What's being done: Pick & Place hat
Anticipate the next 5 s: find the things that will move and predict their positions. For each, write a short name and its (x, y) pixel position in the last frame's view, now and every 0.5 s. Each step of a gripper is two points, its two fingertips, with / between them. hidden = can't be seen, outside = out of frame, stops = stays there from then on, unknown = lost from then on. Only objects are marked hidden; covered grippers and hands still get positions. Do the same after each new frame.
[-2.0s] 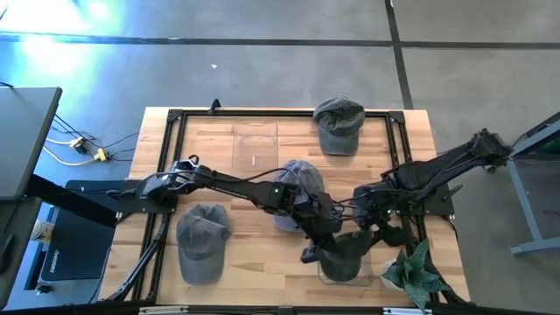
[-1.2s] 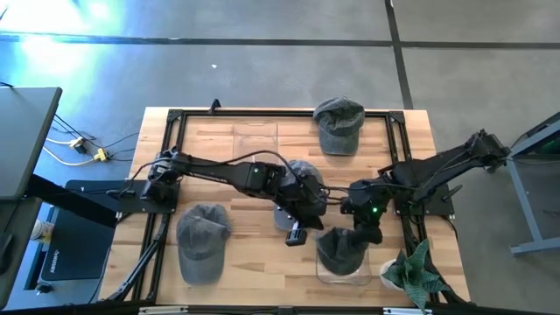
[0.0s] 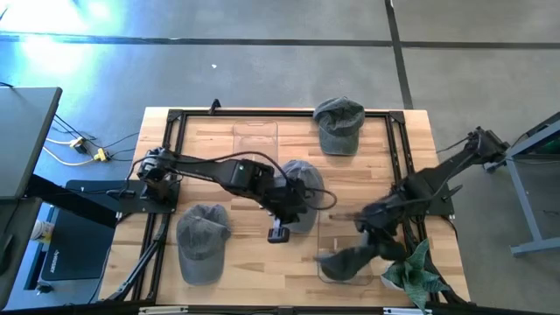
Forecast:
dark green cap: (347, 262) (342, 255) (338, 244) (337, 241) (337, 241) (340, 242) (343, 243) (343, 244) (343, 244) (344, 246) (346, 251)
robot's left gripper: (298, 221)/(298, 221) (297, 222)/(297, 222) (296, 227)/(296, 228) (298, 235)/(298, 236) (314, 225)/(320, 230) (325, 229)/(331, 234) (332, 229)/(335, 232) (334, 230)/(335, 233) (335, 230)/(336, 233) (336, 228)/(337, 231) (344, 226)/(342, 231)
robot's right gripper: (371, 257)/(368, 249) (370, 246)/(366, 236) (349, 225)/(346, 212) (352, 219)/(351, 207) (369, 220)/(368, 210) (367, 222)/(367, 213) (365, 221)/(365, 214) (366, 224)/(365, 214) (365, 224)/(359, 208) (370, 244)/(362, 236) (369, 252)/(368, 252)

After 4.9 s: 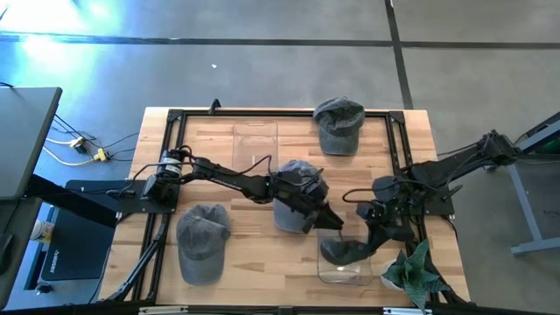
robot's left gripper: (343, 226)/(342, 230) (343, 227)/(341, 238) (342, 235)/(335, 248) (340, 240)/(334, 251) (333, 252)/(331, 254) (339, 242)/(333, 252) (339, 240)/(332, 252) (331, 251)/(330, 252) (334, 248)/(334, 248) (336, 243)/(336, 244) (335, 242)/(335, 242)
robot's right gripper: (372, 252)/(371, 251) (360, 249)/(360, 249) (358, 247)/(357, 247) (356, 246)/(356, 246) (355, 245)/(355, 245) (354, 244)/(354, 244) (354, 243)/(354, 243) (360, 249)/(359, 249) (367, 255)/(359, 246) (370, 263)/(365, 258) (358, 250)/(358, 249)

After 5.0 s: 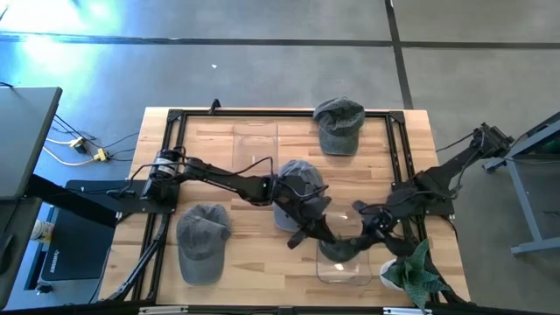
dark green cap: (342, 249) (341, 242) (341, 238) stops
blue-gray cap: (298, 196) (298, 196) (298, 196) (298, 196) (298, 196) (298, 196) (298, 196) (298, 196) (298, 196) (298, 197) (301, 164)
robot's left gripper: (335, 242)/(335, 242) (334, 237)/(334, 237) (335, 230)/(334, 231) (333, 214)/(332, 219) (330, 198)/(330, 204) (292, 188)/(293, 195) (290, 203)/(291, 211) (290, 191)/(292, 197) (290, 173)/(294, 178) (287, 155)/(289, 160) (292, 146)/(291, 152)
robot's right gripper: (358, 250)/(358, 249) (356, 244)/(356, 243) (354, 236)/(352, 230) (358, 231)/(354, 220) (368, 218)/(365, 210) (353, 179)/(352, 173) (321, 177)/(323, 167) (314, 175)/(317, 165) (309, 178)/(309, 167) (305, 178)/(305, 175) (306, 164)/(306, 164)

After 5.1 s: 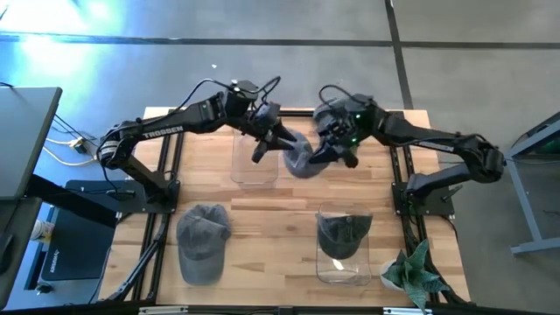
blue-gray cap: (302, 156) (303, 174) (303, 188) (300, 173) (311, 178) (313, 183) (300, 179) (295, 175) (297, 176) (300, 178) (307, 185)
robot's left gripper: (297, 142)/(295, 149) (309, 146)/(304, 160) (308, 176)/(299, 188) (302, 156)/(296, 164) (310, 148)/(303, 158) (312, 169)/(308, 179) (299, 170)/(298, 171) (295, 163)/(295, 163) (290, 157)/(290, 157) (289, 157)/(287, 159) (281, 181)/(270, 184)
robot's right gripper: (309, 162)/(309, 162) (314, 162)/(314, 162) (316, 159)/(316, 159) (316, 157)/(316, 157) (312, 153)/(312, 152) (313, 154)/(312, 154) (317, 159)/(317, 159) (319, 163)/(310, 151) (324, 175)/(316, 169) (325, 170)/(324, 170) (329, 169)/(329, 169)

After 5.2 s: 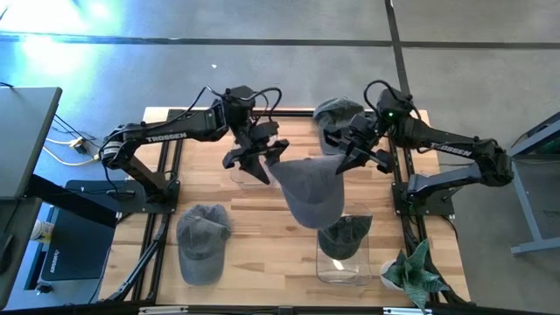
blue-gray cap: (312, 189) (308, 177) (307, 172) (306, 178) (299, 178) (300, 177) (306, 183) (313, 188) (314, 181) (309, 175) (306, 171)
robot's left gripper: (282, 180)/(270, 184) (297, 158)/(287, 165) (305, 152)/(297, 158) (296, 160)/(296, 161) (298, 161)/(298, 161) (301, 160)/(301, 160) (297, 164)/(296, 165) (293, 178)/(282, 181) (287, 176)/(276, 178) (303, 154)/(297, 157) (308, 151)/(302, 153)
robot's right gripper: (337, 171)/(337, 171) (332, 168)/(332, 167) (330, 167)/(330, 167) (329, 167)/(329, 167) (327, 175)/(316, 170) (321, 173)/(313, 169) (332, 178)/(332, 178) (330, 173)/(330, 173) (337, 168)/(336, 168) (329, 164)/(329, 164) (324, 164)/(323, 163)

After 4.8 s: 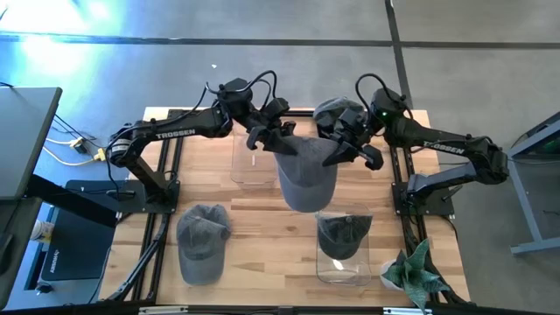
blue-gray cap: (306, 171) (305, 171) (302, 168) (296, 160) (278, 148) (262, 140) (258, 144) (258, 146) stops
robot's left gripper: (305, 152)/(299, 154) (308, 151)/(305, 152) (305, 153)/(305, 153) (296, 144)/(296, 144) (288, 147)/(288, 147) (265, 125)/(265, 125) (262, 135)/(262, 135) (267, 139)/(267, 139) (267, 138)/(267, 138) (267, 138)/(266, 143) (266, 131)/(265, 140)
robot's right gripper: (324, 164)/(324, 164) (323, 164)/(323, 164) (317, 159)/(314, 156) (316, 152)/(312, 147) (307, 135)/(304, 123) (307, 122)/(306, 110) (307, 122)/(306, 111) (307, 121)/(306, 111) (307, 120)/(306, 111) (307, 121)/(305, 112) (304, 127)/(303, 118)

